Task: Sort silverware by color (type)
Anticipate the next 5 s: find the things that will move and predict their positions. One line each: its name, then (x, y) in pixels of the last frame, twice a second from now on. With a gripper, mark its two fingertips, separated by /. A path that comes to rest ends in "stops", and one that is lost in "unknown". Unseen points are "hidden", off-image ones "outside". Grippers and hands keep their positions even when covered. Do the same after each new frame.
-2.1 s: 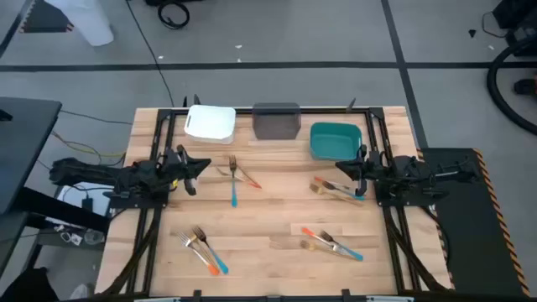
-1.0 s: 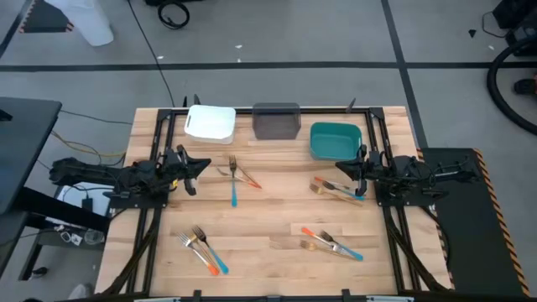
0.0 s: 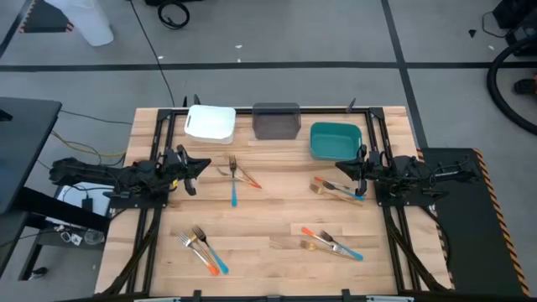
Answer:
robot's left gripper: (211, 160)/(212, 161) (211, 160)/(211, 160) (211, 159)/(211, 160) (211, 162)/(211, 163) (216, 167)/(216, 168) (220, 164)/(221, 169) stops
robot's right gripper: (335, 164)/(335, 163) (335, 164)/(335, 163) (339, 159)/(339, 158) (338, 156)/(338, 155) (327, 162)/(327, 161) (316, 164)/(317, 164) (318, 175)/(318, 174) (333, 185)/(334, 181) (333, 185)/(334, 182) (330, 183)/(330, 183) (326, 179)/(326, 179)

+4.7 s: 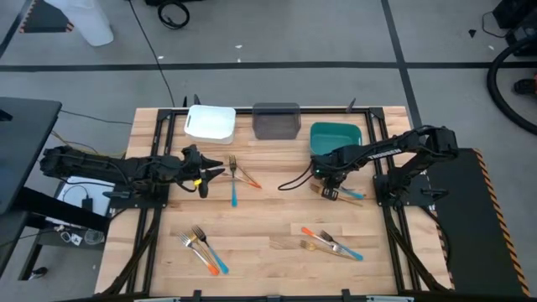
orange-handled silver fork: (333, 184) (330, 172) hidden hidden hidden hidden (335, 147) stops
robot's right gripper: (329, 184)/(329, 183) (322, 174)/(322, 174) (330, 159)/(330, 159) (331, 142)/(331, 142) (332, 139)/(332, 139) (330, 146)/(330, 145) (328, 148)/(329, 147) (331, 150)/(332, 147) (331, 148)/(333, 143) (326, 145)/(328, 140) (319, 168)/(321, 163)

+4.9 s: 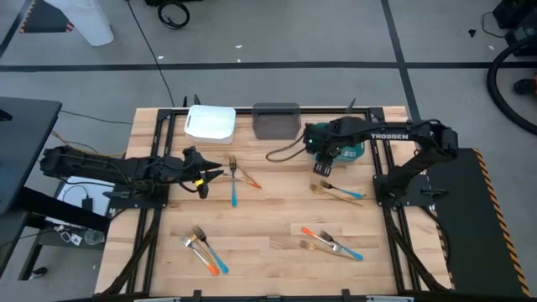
blue-handled dark fork: (341, 190) (341, 190) (341, 190) (341, 190) (341, 190) (334, 185) (322, 178) (302, 171) (279, 164) (271, 168) (266, 167)
robot's left gripper: (222, 165)/(224, 171) (222, 165)/(224, 171) (222, 166)/(224, 171) (223, 169)/(224, 175) (223, 169)/(224, 175) (226, 165)/(227, 171) (229, 168)/(230, 174) (227, 170)/(229, 176) (224, 173)/(226, 180) (239, 173)/(239, 179) (249, 170)/(249, 176)
robot's right gripper: (320, 161)/(322, 156) (325, 183)/(327, 177) (333, 191)/(334, 187) (337, 193)/(339, 189) (339, 191)/(339, 189) (334, 186)/(334, 186) (320, 181)/(320, 180) (296, 173)/(296, 172) (277, 165)/(277, 165) (268, 170)/(268, 170) (264, 169)/(264, 169)

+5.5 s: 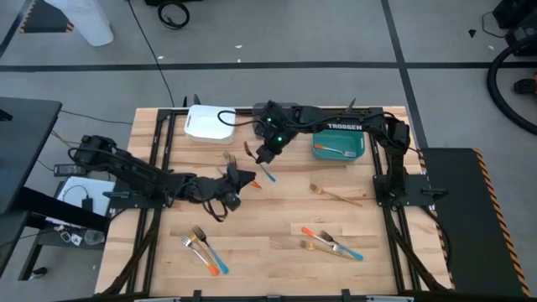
blue-handled dark fork: (259, 162) (256, 165) (255, 167) (254, 168) (252, 170) (247, 167) (235, 151) (223, 134) (213, 127) (211, 119) hidden
robot's left gripper: (256, 174)/(255, 177) (259, 172)/(258, 174) (263, 171)/(261, 174) (262, 172)/(262, 173) (261, 173)/(261, 173) (255, 169)/(255, 169) (240, 144)/(240, 145) (231, 129)/(231, 130) (225, 120)/(225, 121) (227, 108)/(227, 108) (235, 102)/(235, 103)
robot's right gripper: (257, 163)/(257, 163) (253, 166)/(254, 166) (252, 168)/(252, 168) (253, 170)/(253, 170) (254, 169)/(256, 167) (266, 152)/(269, 147) (271, 142)/(274, 135) (272, 151)/(274, 145) (275, 146)/(277, 140) (292, 141)/(295, 135) (312, 135)/(314, 131)

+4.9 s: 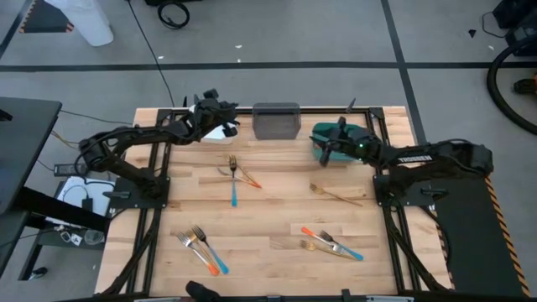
robot's left gripper: (235, 103)/(235, 103) (230, 103)/(230, 103) (224, 114)/(224, 115) (220, 124)/(221, 124) (218, 124)/(219, 126) (217, 117)/(219, 123) (229, 128)/(230, 134) (240, 144)/(238, 150) (238, 164)/(233, 169) (246, 154)/(244, 160) (246, 134)/(245, 141)

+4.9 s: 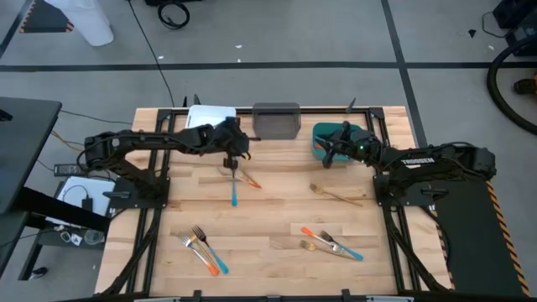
blue-handled dark fork: (233, 180) (233, 180) (233, 180) (233, 180) (233, 180) (233, 180) (233, 180) (233, 180) (235, 180) (239, 175) (239, 165)
robot's left gripper: (246, 137)/(245, 144) (245, 132)/(245, 139) (242, 156)/(240, 163) (231, 170)/(229, 176) (238, 177)/(232, 181) (237, 180)/(231, 182) (236, 178)/(231, 179) (233, 181)/(232, 182) (236, 182)/(235, 182) (237, 175)/(236, 175) (234, 152)/(233, 152)

